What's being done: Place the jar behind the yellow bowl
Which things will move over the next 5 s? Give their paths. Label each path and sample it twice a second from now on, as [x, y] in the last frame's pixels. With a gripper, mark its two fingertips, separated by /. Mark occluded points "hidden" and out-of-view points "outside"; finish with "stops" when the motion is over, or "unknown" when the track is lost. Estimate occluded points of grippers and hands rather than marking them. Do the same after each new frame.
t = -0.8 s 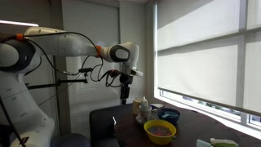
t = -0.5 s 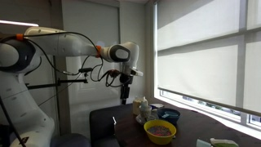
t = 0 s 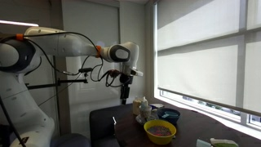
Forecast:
beige plastic jar: [139, 106] [139, 106] [139, 106] [139, 106] [139, 106] [139, 106] [139, 106] [138, 106] [139, 101] [140, 94] [145, 94]
gripper: [124, 104]/[122, 100] [132, 99]/[129, 95] [139, 96]/[137, 90] [138, 103]/[138, 97] [139, 103]/[139, 98] [141, 105]/[141, 100] [141, 105]/[141, 102] [140, 104]/[140, 103] [138, 101]/[138, 100] [142, 91]/[142, 90] [147, 92]/[146, 92]

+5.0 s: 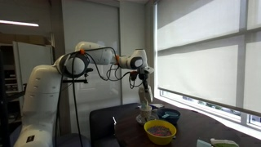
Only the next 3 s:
beige plastic jar: [145, 94] [163, 92] [186, 95] [202, 118] [195, 120] [194, 122] [193, 123]
gripper: [147, 92]/[146, 92] [162, 90]/[162, 89] [183, 91]/[183, 90] [198, 113]/[199, 112] [191, 115]/[192, 114] [186, 116]/[187, 115] [188, 120]/[189, 119]

